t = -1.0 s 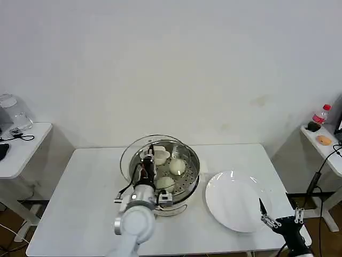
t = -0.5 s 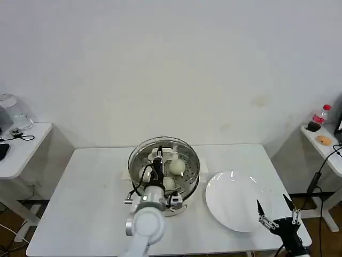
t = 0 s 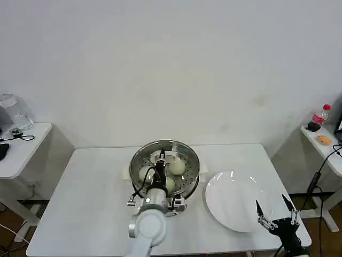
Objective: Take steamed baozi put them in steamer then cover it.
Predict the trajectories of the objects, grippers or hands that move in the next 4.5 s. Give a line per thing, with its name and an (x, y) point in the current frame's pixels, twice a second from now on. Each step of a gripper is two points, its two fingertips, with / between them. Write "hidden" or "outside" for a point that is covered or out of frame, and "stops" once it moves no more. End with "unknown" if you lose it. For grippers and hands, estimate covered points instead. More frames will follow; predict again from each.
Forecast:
robot's left gripper: (167, 152)/(167, 152) (168, 152)/(168, 152) (167, 152)/(167, 152) (168, 146)/(169, 159) (166, 146)/(167, 160) (161, 151)/(165, 165) (104, 169)/(125, 179) (73, 200)/(100, 199) (68, 215)/(94, 211) (68, 219)/(93, 215)
robot's right gripper: (259, 198)/(281, 193) (258, 198)/(280, 193) (257, 198)/(279, 194) (255, 198)/(277, 194) (254, 199)/(276, 194) (255, 200)/(277, 196) (249, 205)/(270, 200) (243, 209)/(263, 203) (236, 209)/(256, 203) (232, 210)/(252, 203)

